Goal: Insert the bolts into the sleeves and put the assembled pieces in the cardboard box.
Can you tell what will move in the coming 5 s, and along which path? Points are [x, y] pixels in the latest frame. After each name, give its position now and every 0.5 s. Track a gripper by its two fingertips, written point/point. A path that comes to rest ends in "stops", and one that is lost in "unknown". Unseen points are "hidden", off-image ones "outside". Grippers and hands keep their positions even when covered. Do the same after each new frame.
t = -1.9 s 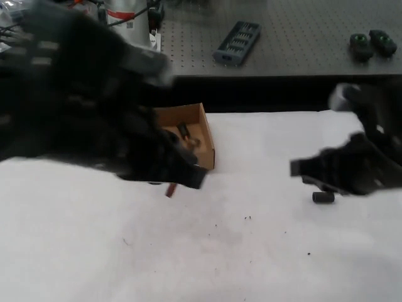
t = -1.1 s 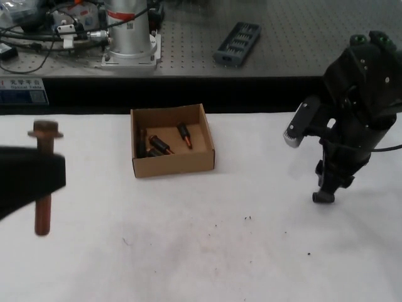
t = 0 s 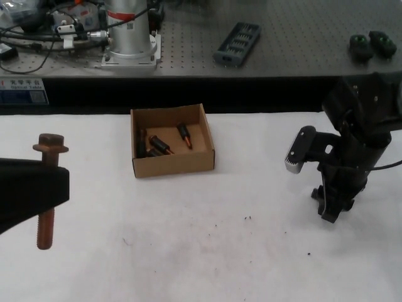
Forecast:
rusty flange bolt: [48, 190] [50, 193] [50, 193] [53, 196] [56, 200] [110, 187] [121, 226] [121, 211] [127, 195] [160, 130] [207, 125]
black cylindrical sleeve: [322, 196] [321, 196] [323, 194] [323, 194] [323, 194] [323, 194] [323, 194] [322, 195] [312, 197] [289, 194] [266, 185]
left gripper: [66, 185]/[59, 176] [67, 187]/[60, 177] [67, 187]/[60, 177] [70, 191]/[63, 181] [73, 195]/[67, 184] [126, 186]/[119, 177] [135, 225]/[128, 215] [135, 209]/[128, 199] [140, 193]/[133, 184] [171, 128]/[163, 121] [217, 121]/[209, 118]
right gripper: [325, 209]/[332, 192] [325, 209]/[332, 192] [313, 175]/[328, 167] [312, 178]/[327, 171] [317, 196]/[330, 187] [320, 199]/[335, 189] [322, 199]/[337, 189] [322, 208]/[338, 196] [311, 204]/[318, 195] [287, 202]/[292, 194] [258, 196]/[263, 187]

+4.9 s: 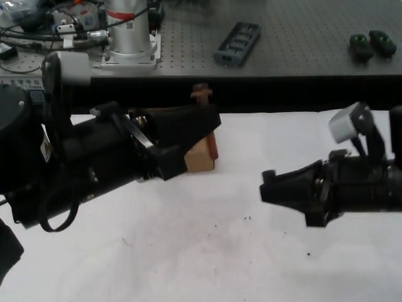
rusty flange bolt: [207, 121] [206, 141] [205, 160] [204, 158] [209, 145] [210, 147] [212, 150] [209, 115] [214, 128] [220, 142] [172, 104]
black cylindrical sleeve: [271, 183] [247, 191] [222, 198] [220, 199] [217, 196] [214, 193] [214, 196] [215, 159] [217, 148] [219, 137] [171, 100]
left gripper: [217, 118]/[209, 114] [216, 137]/[208, 133] [215, 156]/[207, 152] [214, 155]/[207, 150] [219, 142]/[211, 138] [220, 143]/[212, 139] [221, 146]/[213, 142] [219, 111]/[210, 106] [198, 109]/[182, 102] [178, 107]/[153, 98] [31, 185]/[24, 177]
right gripper: [263, 194]/[268, 186] [239, 203]/[244, 193] [215, 212]/[220, 201] [214, 213]/[218, 203] [211, 210]/[215, 199] [208, 206]/[212, 194] [208, 210]/[212, 198] [209, 174]/[212, 161] [210, 159]/[214, 148] [212, 145]/[215, 135] [165, 104]/[169, 98]

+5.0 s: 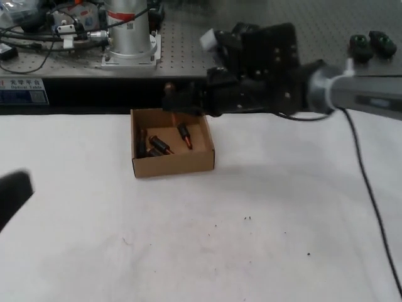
rusty flange bolt: [172, 104] [176, 129] [179, 137] [182, 144] [183, 149] stops
black cylindrical sleeve: [171, 100] [175, 125] [178, 133] [182, 141] [184, 145] stops
left gripper: [31, 185]/[24, 177] [21, 245]/[16, 240] [37, 221]/[28, 215] [53, 196]/[40, 189] [70, 189]/[56, 182] [89, 206]/[78, 200] [107, 224]/[100, 219] [115, 231]/[109, 226] stops
right gripper: [165, 104]/[169, 98] [167, 125]/[171, 119] [191, 128]/[196, 122] [215, 131]/[221, 125] [236, 141]/[242, 134] [250, 160]/[256, 154] [265, 180]/[271, 174] [271, 187]/[277, 182] stops

